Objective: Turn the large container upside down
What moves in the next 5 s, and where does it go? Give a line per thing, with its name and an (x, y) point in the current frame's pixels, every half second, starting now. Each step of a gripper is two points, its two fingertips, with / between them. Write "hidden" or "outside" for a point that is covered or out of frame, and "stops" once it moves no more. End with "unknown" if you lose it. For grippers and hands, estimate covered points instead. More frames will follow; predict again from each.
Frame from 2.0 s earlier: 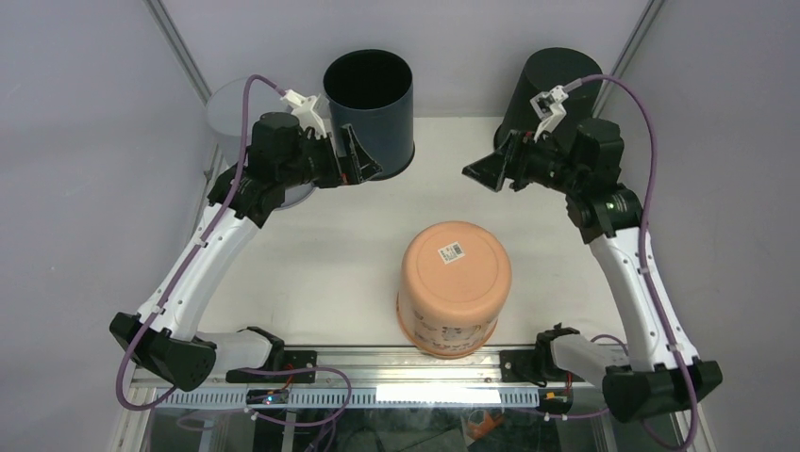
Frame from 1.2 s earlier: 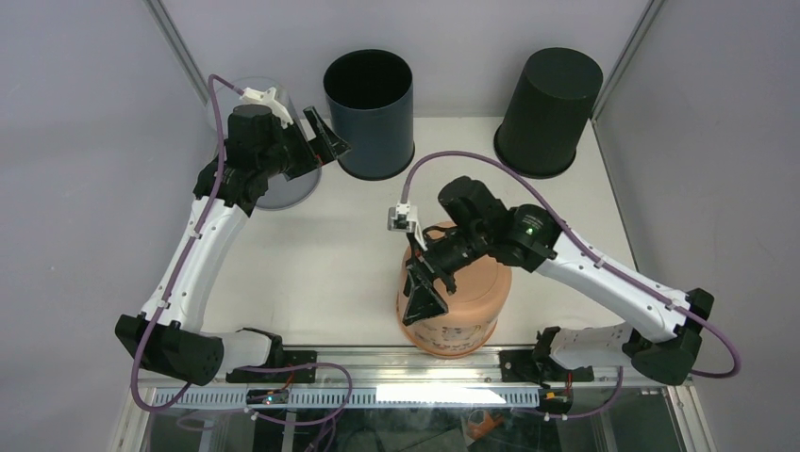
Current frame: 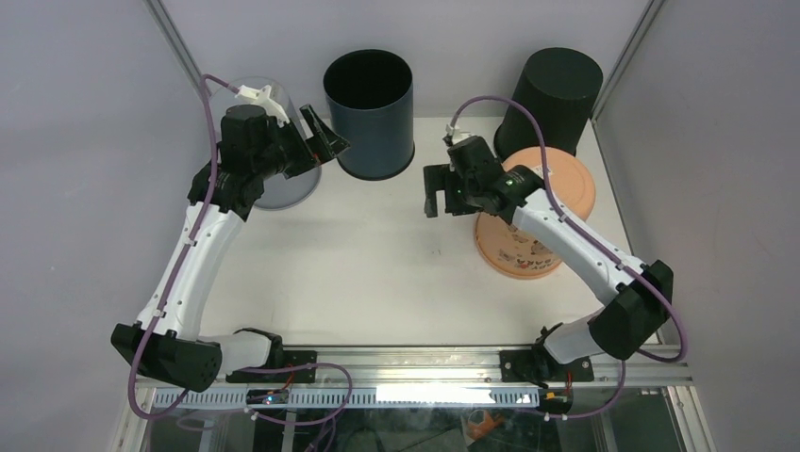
large dark blue container: (370, 115) (370, 115) (370, 115) (370, 115) (370, 115) (372, 117) (374, 121) (374, 121) (374, 121) (374, 123) (374, 135)
orange plastic bucket: (535, 212) (567, 204) (592, 197) stops
robot's left gripper: (318, 158)/(348, 143) (334, 144)/(369, 135) (349, 111)/(389, 114) (368, 86)/(406, 99) (386, 101)/(415, 114) (398, 103)/(408, 107) (407, 112)/(415, 115) (396, 99)/(429, 111) (390, 100)/(423, 109) (403, 108)/(414, 112) (417, 116)/(417, 117)
robot's right gripper: (428, 208)/(464, 203) (478, 193)/(513, 199) (477, 181)/(512, 187) (476, 185)/(511, 191) stops

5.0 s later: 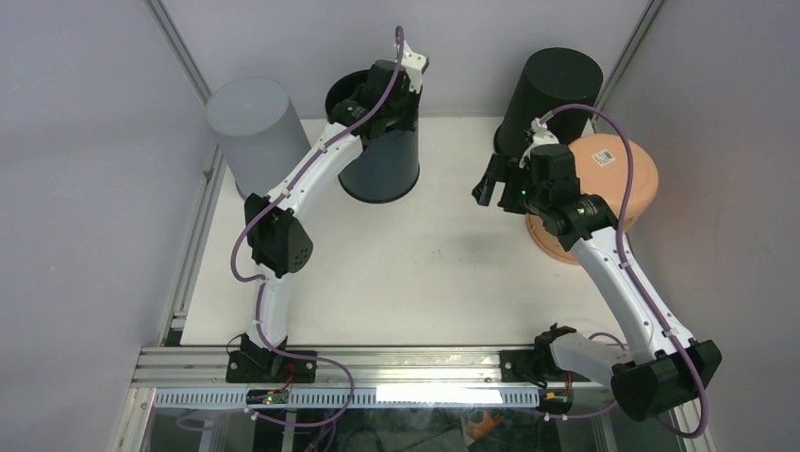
large dark blue container: (374, 136) (385, 145) (399, 154) (403, 152) (405, 150) (404, 143) (403, 135) (401, 134) (410, 135) (453, 162) (459, 209)
robot's left gripper: (417, 117)/(417, 117) (422, 116)/(423, 117) (427, 118)/(428, 118) (414, 108)/(414, 108) (412, 104)/(412, 103) (413, 103)/(413, 103) (405, 89)/(405, 89) (394, 79)/(395, 79) (374, 72)/(398, 71) (359, 96)/(394, 91) (331, 99)/(366, 91)
robot's right gripper: (475, 191)/(509, 197) (472, 189)/(505, 195) (473, 188)/(506, 195) (462, 191)/(484, 202) (454, 200)/(465, 213) (450, 196)/(463, 205) (444, 184)/(451, 185) (447, 189)/(448, 189) (455, 179)/(455, 179) (483, 138)/(483, 138) (462, 167)/(462, 167)

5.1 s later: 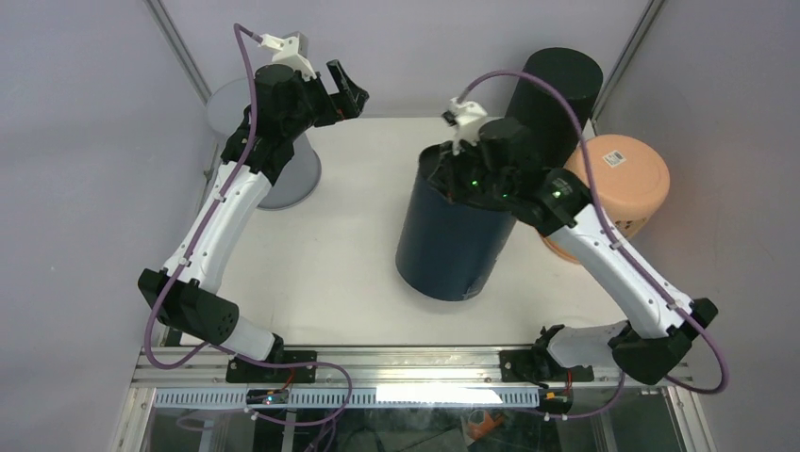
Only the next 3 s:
large dark blue container: (456, 222) (435, 214) (437, 212) (438, 186) (439, 146) (439, 136) (439, 136)
robot's left gripper: (332, 102)/(366, 93) (331, 105)/(366, 97) (331, 106)/(366, 98) (332, 113)/(367, 105) (327, 111)/(362, 103) (332, 170)/(365, 164) (321, 218)/(356, 212)
robot's right gripper: (430, 179)/(431, 179) (394, 216)/(417, 196) (418, 244)/(436, 208) (416, 281)/(430, 252) (418, 197)/(449, 191) (458, 179)/(496, 179) (480, 180)/(520, 185)

